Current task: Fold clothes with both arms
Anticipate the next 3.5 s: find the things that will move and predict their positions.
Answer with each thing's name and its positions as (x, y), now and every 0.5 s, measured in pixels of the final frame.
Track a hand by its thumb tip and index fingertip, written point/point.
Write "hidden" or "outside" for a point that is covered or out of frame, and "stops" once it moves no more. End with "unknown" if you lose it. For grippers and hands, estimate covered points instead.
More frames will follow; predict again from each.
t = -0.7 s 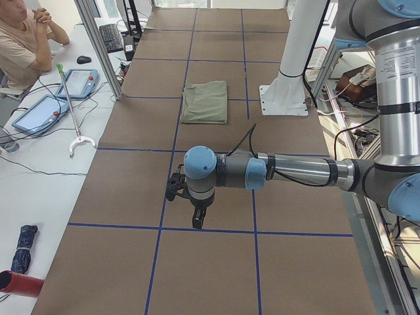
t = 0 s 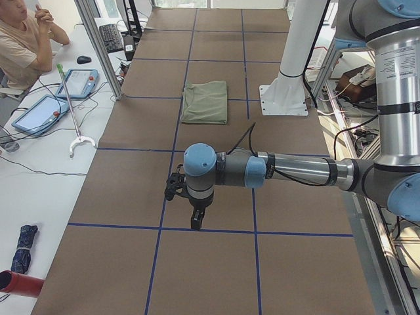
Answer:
human hand on the left: (39, 10)/(49, 12) (36, 8)/(46, 11) (33, 7)/(43, 9) (30, 7)/(39, 5) (30, 8)/(39, 4) (32, 8)/(42, 6) (40, 15)/(50, 15) (51, 24)/(60, 28)
human hand on the right: (37, 5)/(37, 14) (35, 6)/(36, 13) (33, 6)/(34, 12) (29, 3)/(30, 10) (28, 3)/(28, 9) (29, 6)/(29, 8) (37, 14)/(38, 16) (50, 24)/(51, 28)

